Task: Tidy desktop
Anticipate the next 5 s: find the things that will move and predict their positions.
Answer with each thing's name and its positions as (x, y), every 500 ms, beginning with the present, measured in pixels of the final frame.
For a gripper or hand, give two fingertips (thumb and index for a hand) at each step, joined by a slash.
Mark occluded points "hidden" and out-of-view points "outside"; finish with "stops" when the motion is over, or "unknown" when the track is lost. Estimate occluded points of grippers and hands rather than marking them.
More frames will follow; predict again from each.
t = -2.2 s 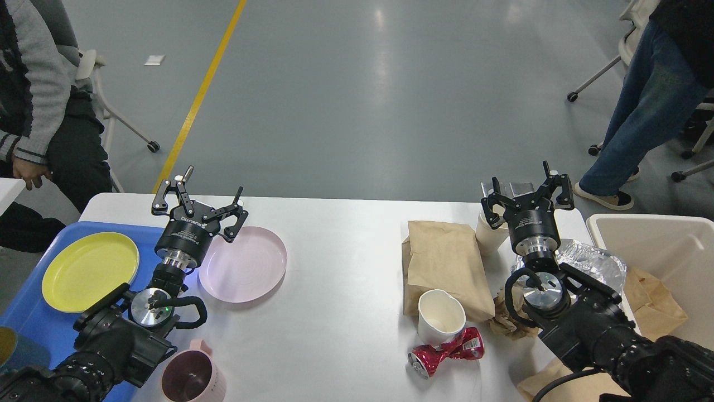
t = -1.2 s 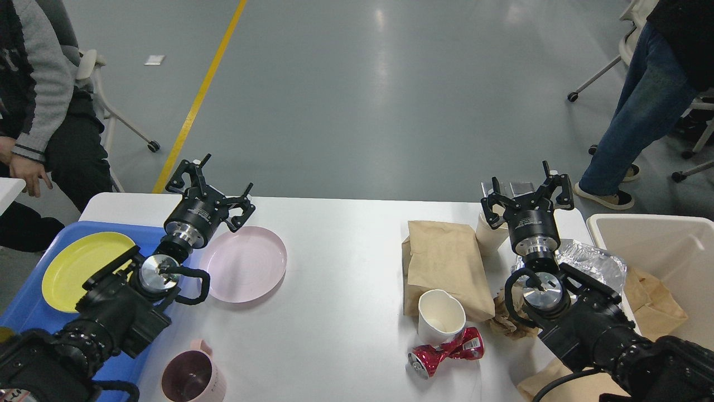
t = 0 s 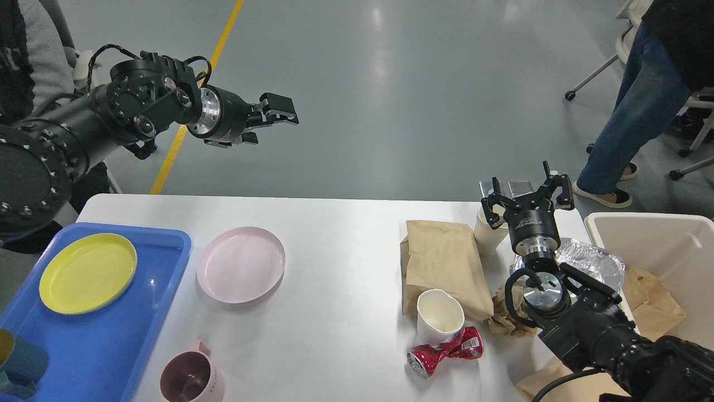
pink mug: (193, 376) (193, 376) (193, 376) (193, 376) (193, 376) (193, 376) (193, 376) (190, 380) (178, 367) (139, 327) (90, 331)
robot's left gripper: (290, 113)/(253, 131) (271, 202)/(225, 208) (274, 251)/(227, 257) (231, 344)/(178, 345) (163, 369)/(109, 359) (174, 380)/(124, 371) (180, 381)/(142, 375) (165, 395)/(159, 394) (158, 391)/(158, 391) (104, 319)/(104, 319) (59, 351)/(59, 351)

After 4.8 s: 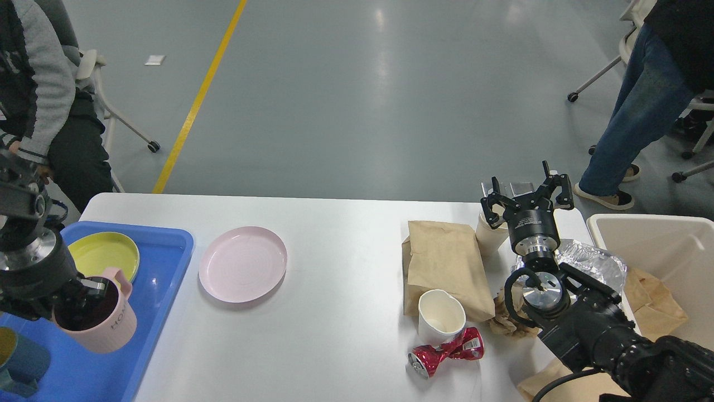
pink mug: (97, 313) (80, 357) (75, 365) (73, 367) stops
pink plate: (242, 265) (242, 265) (242, 265) (242, 265) (242, 265) (242, 265) (242, 265) (242, 265) (240, 266) (242, 271) (214, 266)
robot's left gripper: (67, 327)/(67, 327) (53, 375)/(49, 376) (74, 365)/(10, 375) (70, 323)/(4, 340) (147, 251)/(97, 274) (194, 263)/(159, 291) (207, 273)/(177, 301) (202, 288)/(188, 302) (202, 292)/(192, 301) (200, 300)/(200, 300) (198, 286)/(198, 286)

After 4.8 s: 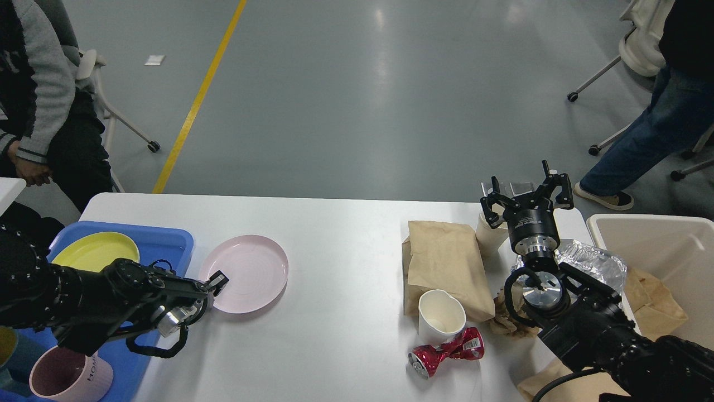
pink plate: (244, 274) (171, 254) (103, 255) (59, 265) (58, 263) (86, 271) stops
robot's left gripper: (202, 298)/(202, 298) (134, 267)/(134, 267) (10, 277)/(10, 277) outside (4, 293)/(2, 295) (30, 285)/(19, 297) (53, 262)/(15, 301) (65, 255)/(28, 294) (89, 223)/(60, 265) (95, 164)/(107, 208) (87, 149)/(122, 184)

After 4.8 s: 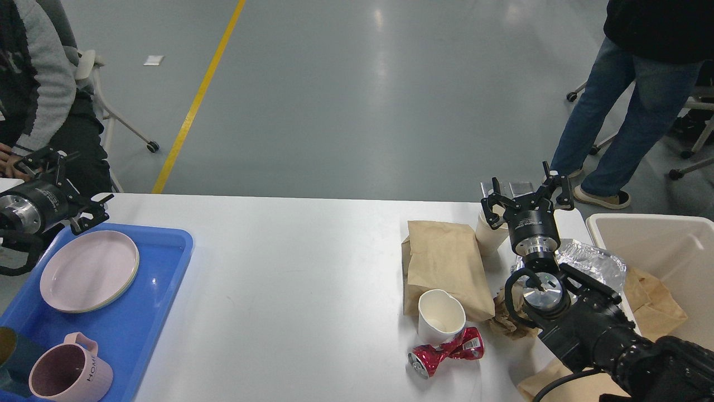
human hand on the left: (11, 168)/(23, 179) (8, 169)/(19, 180) (4, 171)/(14, 181) (2, 160)/(2, 174) (1, 155)/(2, 173) stops
human hand on the right: outside outside (614, 46)/(601, 42) (617, 50)/(606, 46) (616, 51)/(605, 47) (616, 49)/(606, 46) (618, 49)/(609, 47) (618, 49)/(609, 47) (621, 48)/(612, 46) stops
robot's left gripper: (78, 158)/(108, 196) (118, 143)/(158, 172) (193, 153)/(234, 175) (222, 168)/(261, 192) stops
robot's right gripper: (544, 161)/(498, 176) (544, 161)/(498, 176) (543, 161)/(498, 176) (543, 161)/(498, 175) (543, 161)/(498, 176) (543, 161)/(498, 176) (540, 157)/(495, 172) (542, 11)/(509, 56) (491, 66)/(508, 105) (461, 94)/(495, 128) (456, 181)/(495, 217)

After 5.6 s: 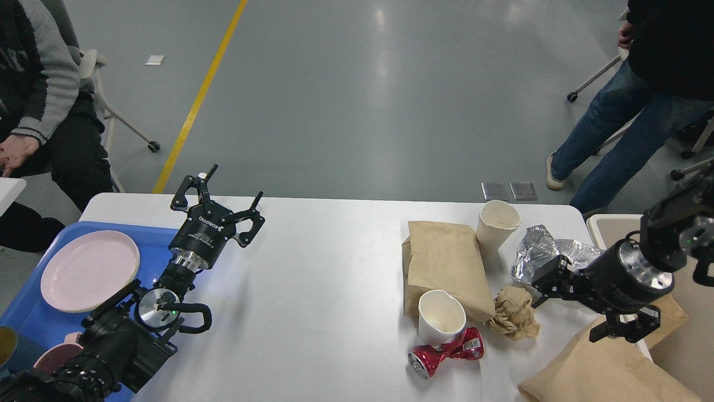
large brown paper bag: (608, 377) (603, 378) (597, 380) (624, 373) (660, 364) (609, 247) (555, 226) (665, 254) (704, 305) (683, 333) (683, 346)
robot's right gripper: (531, 300)/(582, 331) (561, 343)/(611, 375) (552, 348)/(580, 371) (571, 366)/(571, 366) (633, 352)/(633, 352) (564, 196)/(564, 196) (523, 196)/(523, 196) (652, 219)/(652, 219) outside (705, 254)/outside (651, 151)/(687, 185)

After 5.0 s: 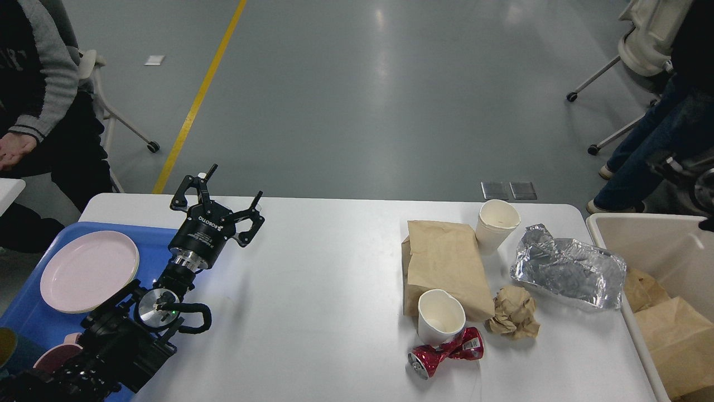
robot's right gripper: (656, 158)/(693, 193) (486, 166)/(529, 193) (448, 212)/(494, 238) (452, 202)/(495, 233) (448, 198)/(492, 229) (422, 248)/(470, 268) (386, 250)/(434, 258) (392, 248)/(435, 257) (396, 263)/(437, 270) (398, 272)/(436, 276) (412, 285)/(430, 286)

